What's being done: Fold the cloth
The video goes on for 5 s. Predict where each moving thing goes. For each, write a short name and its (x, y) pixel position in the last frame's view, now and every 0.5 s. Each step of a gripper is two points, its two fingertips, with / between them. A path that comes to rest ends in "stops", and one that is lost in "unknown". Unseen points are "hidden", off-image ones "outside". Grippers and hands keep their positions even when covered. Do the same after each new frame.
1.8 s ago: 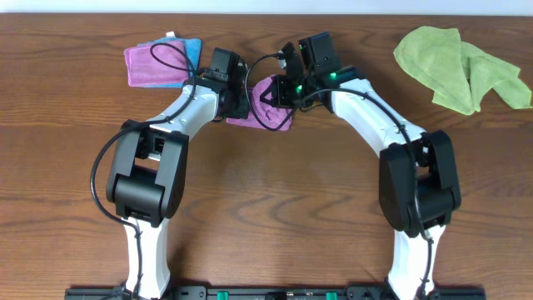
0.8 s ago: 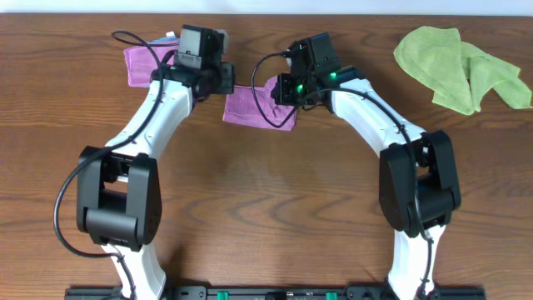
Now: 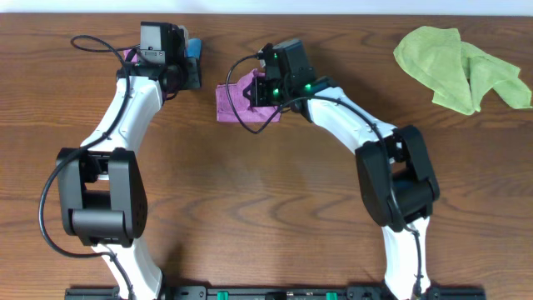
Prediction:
robot's right gripper: (244, 94)/(245, 94) (221, 86)/(246, 88) (213, 77)/(231, 81) (266, 79)/(266, 79) (249, 101)/(249, 101) (244, 108)/(244, 108) (236, 100)/(236, 100) (247, 82)/(247, 82) (241, 88)/(241, 88) (243, 94)/(243, 94) (234, 100)/(234, 100)

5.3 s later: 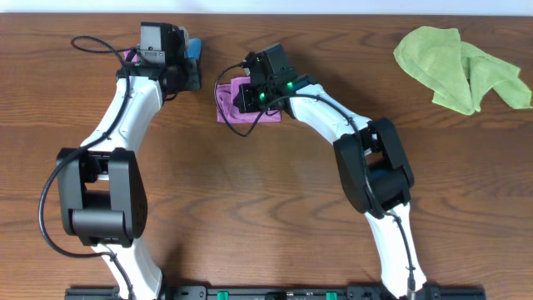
robot's left gripper: (194, 74)/(195, 74) (194, 74)/(195, 74) (193, 74)/(193, 74) (174, 83)/(205, 77) (198, 109)/(225, 101) (218, 120)/(247, 115) (212, 119)/(242, 114) (211, 123)/(240, 119) (212, 112)/(239, 106) (217, 110)/(242, 103) (235, 113)/(239, 111)
robot's right gripper: (234, 102)/(234, 102) (227, 111)/(227, 111) (213, 93)/(226, 92) (233, 72)/(262, 71) (304, 59)/(340, 53) (386, 48)/(437, 42) (409, 151)/(469, 143) (406, 170)/(463, 168) stops

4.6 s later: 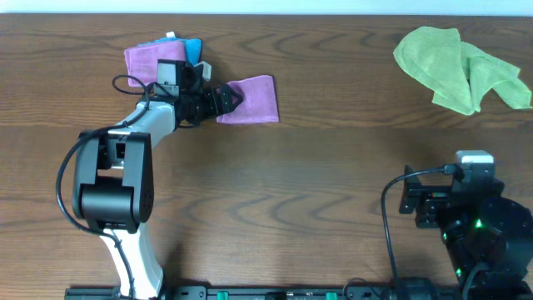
purple cloth: (248, 101) (258, 100) (263, 95) (257, 73) (238, 54) (199, 42) (185, 33) (183, 38) (177, 43) (172, 47) (171, 48)
robot's left gripper: (219, 109)/(243, 101) (238, 114)/(239, 114) (244, 106)/(244, 106) (242, 66)/(242, 65) (228, 45)/(228, 45) (182, 39)/(182, 39) (175, 23)/(175, 23) (172, 36)/(172, 36) (155, 42)/(155, 42) (126, 46)/(150, 44) (114, 47)/(152, 44)
robot's right gripper: (407, 168)/(463, 168) (404, 168)/(460, 167) (400, 169)/(456, 166) (400, 169)/(455, 166) (399, 170)/(454, 168) (399, 170)/(454, 168) (396, 168)/(450, 166) stops

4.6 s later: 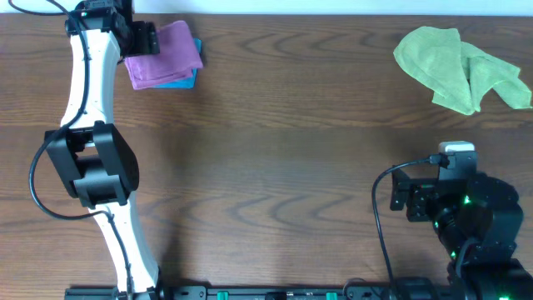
robot's left gripper: (118, 47)/(155, 43) (119, 49)/(156, 46) (99, 33)/(145, 27) (129, 58)/(179, 58) (129, 115)/(181, 113) (135, 122)/(186, 116) (136, 126)/(187, 120) (99, 39)/(162, 54) (109, 125)/(160, 129) (104, 163)/(147, 152) (112, 174)/(150, 160)
robot's right gripper: (394, 168)/(446, 166) (394, 168)/(447, 166) (414, 168)/(471, 170) (439, 196)/(507, 198) (442, 206)/(510, 212) (430, 231)/(494, 234) stops

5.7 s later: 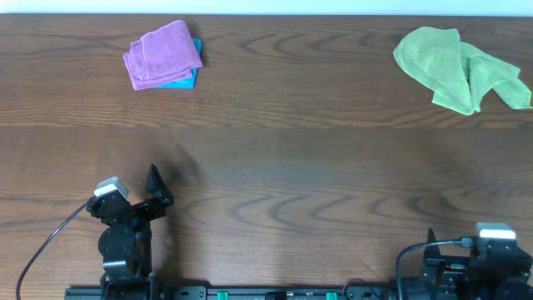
robot's right gripper: (430, 231)/(493, 234) (430, 231)/(493, 234) (430, 231)/(493, 234) (432, 218)/(497, 221) (380, 186)/(433, 175) (381, 180)/(430, 175) (375, 183)/(420, 178) stops

